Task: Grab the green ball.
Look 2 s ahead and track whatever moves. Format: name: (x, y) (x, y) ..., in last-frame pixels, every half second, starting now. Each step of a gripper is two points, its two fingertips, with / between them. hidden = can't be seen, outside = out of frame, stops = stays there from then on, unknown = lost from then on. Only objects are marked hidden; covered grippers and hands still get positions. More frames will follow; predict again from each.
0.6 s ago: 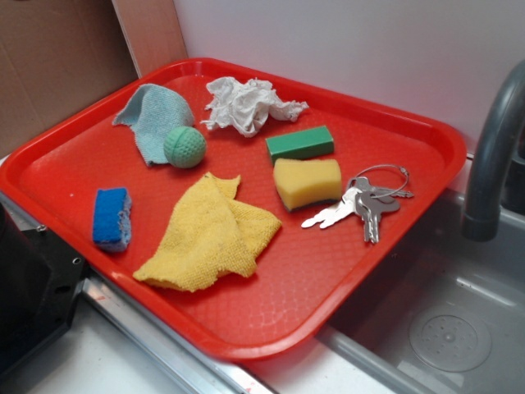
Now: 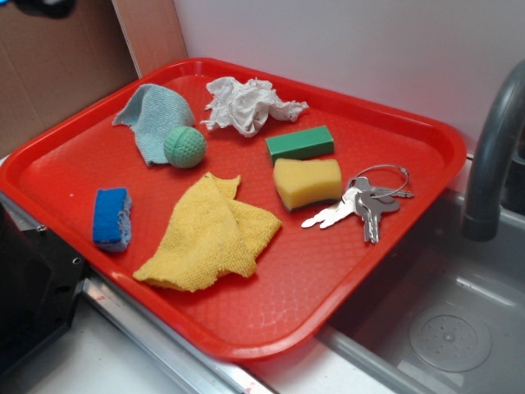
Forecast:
green dimpled ball: (185, 148) (185, 148) (185, 148) (175, 147) (146, 126)
light blue cloth: (155, 121) (155, 121) (155, 121) (161, 122) (173, 123)
robot's right gripper: outside (111, 65)/(180, 40) (151, 109)/(214, 88) (154, 162)/(212, 152) (151, 151)/(188, 148)

